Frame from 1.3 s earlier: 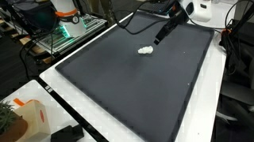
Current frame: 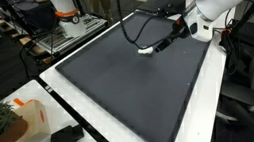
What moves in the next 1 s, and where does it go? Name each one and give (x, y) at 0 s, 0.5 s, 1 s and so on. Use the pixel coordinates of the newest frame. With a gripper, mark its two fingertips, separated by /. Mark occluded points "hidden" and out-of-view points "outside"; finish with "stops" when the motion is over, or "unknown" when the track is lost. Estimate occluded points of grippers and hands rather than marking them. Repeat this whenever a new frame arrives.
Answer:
gripper: (156, 51)/(164, 43) (152, 55)/(161, 47) (151, 53)/(160, 45)

